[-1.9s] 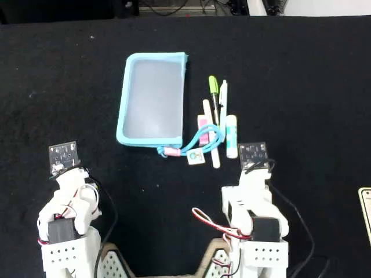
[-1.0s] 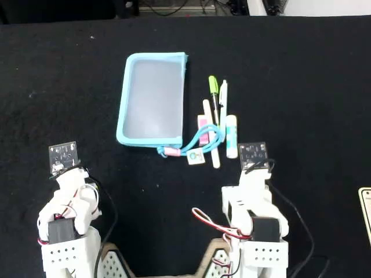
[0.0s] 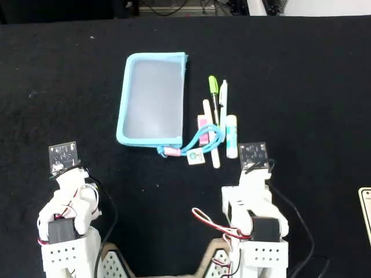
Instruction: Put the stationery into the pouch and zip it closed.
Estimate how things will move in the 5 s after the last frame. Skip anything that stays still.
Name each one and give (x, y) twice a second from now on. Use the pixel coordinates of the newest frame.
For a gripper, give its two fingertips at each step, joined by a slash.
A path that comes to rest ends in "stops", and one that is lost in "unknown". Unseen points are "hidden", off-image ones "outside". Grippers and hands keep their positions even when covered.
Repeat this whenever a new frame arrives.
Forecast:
translucent blue zip pouch: (153, 100) (153, 100) (153, 100) (153, 100) (153, 100) (153, 100) (153, 100) (155, 100) (161, 99) (166, 99) (168, 99)
left gripper: (74, 178)/(78, 177) (74, 178)/(78, 177) (71, 159)/(75, 158) (66, 135)/(70, 134) (66, 116)/(69, 115) (74, 111)/(78, 111) (79, 114)/(83, 114) (81, 116)/(85, 115) (78, 116)/(81, 116) (74, 116)/(78, 116) (73, 116)/(77, 116)
right gripper: (244, 177)/(248, 177) (244, 177)/(248, 177) (242, 169)/(246, 168) (240, 146)/(244, 145) (246, 124)/(250, 123) (238, 124)/(243, 122) (194, 138)/(203, 132) (167, 147)/(177, 139) (165, 151)/(174, 142) (163, 154)/(172, 146) (160, 155)/(170, 146)

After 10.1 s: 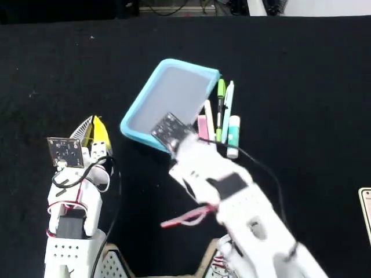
translucent blue zip pouch: (170, 104) (168, 110) (168, 114) (165, 104) (162, 100) (161, 99) (161, 98) (164, 100) (163, 103) (157, 105) (150, 105)
left gripper: (92, 116)/(96, 115) (98, 122)/(112, 123) (106, 129)/(128, 131) (129, 141)/(146, 146) (134, 144)/(151, 150) (132, 144)/(148, 150) (122, 135)/(143, 140) (123, 137)/(141, 142) (119, 136)/(138, 140) (109, 133)/(131, 135) (102, 131)/(124, 133)
right gripper: (168, 149)/(172, 145) (166, 153)/(171, 147) (164, 156)/(170, 148) (159, 151)/(166, 142) (153, 154)/(160, 143) (151, 155)/(158, 143) (145, 158)/(152, 146) (145, 156)/(152, 145) (144, 158)/(152, 147) (144, 161)/(151, 150) (147, 161)/(153, 150)

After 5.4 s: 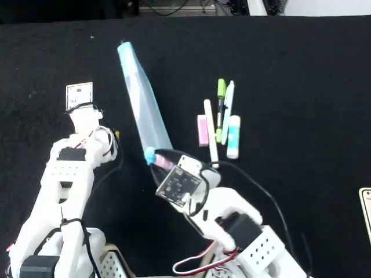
translucent blue zip pouch: (144, 106) (135, 116) (125, 127) (126, 123) (127, 123) (130, 128) (133, 128) (133, 127) (134, 126) (129, 119) (123, 111)
left gripper: (96, 130)/(118, 131) (86, 126)/(111, 126) (77, 122)/(105, 121) (95, 121)/(118, 121) (103, 119)/(123, 120) (104, 128)/(125, 131) (116, 140)/(135, 147) (139, 150)/(159, 161) (152, 158)/(173, 170) (141, 148)/(165, 158) (131, 140)/(146, 145)
right gripper: (150, 161)/(155, 151) (145, 171)/(150, 161) (141, 182)/(145, 172) (146, 176)/(151, 166) (153, 175)/(159, 166) (161, 171)/(168, 162) (168, 160)/(174, 149) (168, 155)/(174, 145) stops

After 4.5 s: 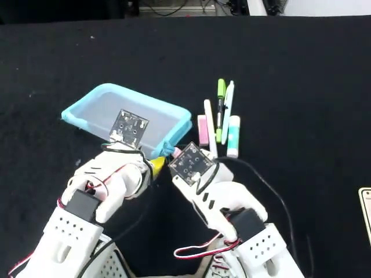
translucent blue zip pouch: (129, 119) (123, 111) (115, 104) (111, 102) (112, 109) (110, 122) stops
left gripper: (141, 148)/(165, 158) (131, 140)/(146, 145) (112, 132)/(119, 133) (96, 127)/(100, 127) (107, 131)/(111, 131) (93, 128)/(98, 128) (54, 125)/(58, 123) (52, 127)/(56, 125) stops
right gripper: (167, 155)/(175, 146) (167, 156)/(175, 146) (173, 153)/(180, 143) (175, 154)/(182, 144) (160, 164)/(170, 151) (150, 171)/(165, 151) (147, 179)/(160, 160) (144, 181)/(157, 163) (148, 179)/(160, 162) (162, 173)/(175, 158) (162, 174)/(174, 160)

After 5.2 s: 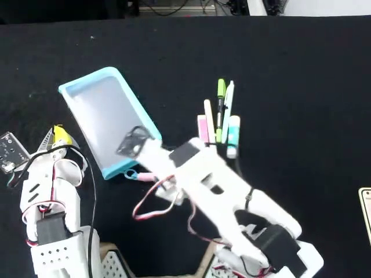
translucent blue zip pouch: (110, 122) (110, 122) (110, 122) (112, 123) (115, 125) (115, 125) (115, 125) (115, 125) (119, 120) (123, 116) (127, 110)
left gripper: (52, 127)/(55, 126) (52, 127)/(55, 126) (52, 127)/(55, 126) (51, 128)/(55, 126) (50, 128)/(54, 126) (50, 128)/(54, 126) (50, 128)/(54, 126) (50, 128)/(54, 126) (75, 128)/(83, 127) (100, 129)/(113, 127) (129, 136)/(147, 140)
right gripper: (157, 177)/(169, 162) (148, 181)/(158, 165) (139, 185)/(148, 168) (148, 179)/(155, 167) (154, 179)/(160, 169) (144, 184)/(153, 171) (143, 181)/(152, 167) (147, 180)/(152, 172) (153, 161)/(158, 155) (159, 143)/(164, 137) (166, 135)/(172, 129)

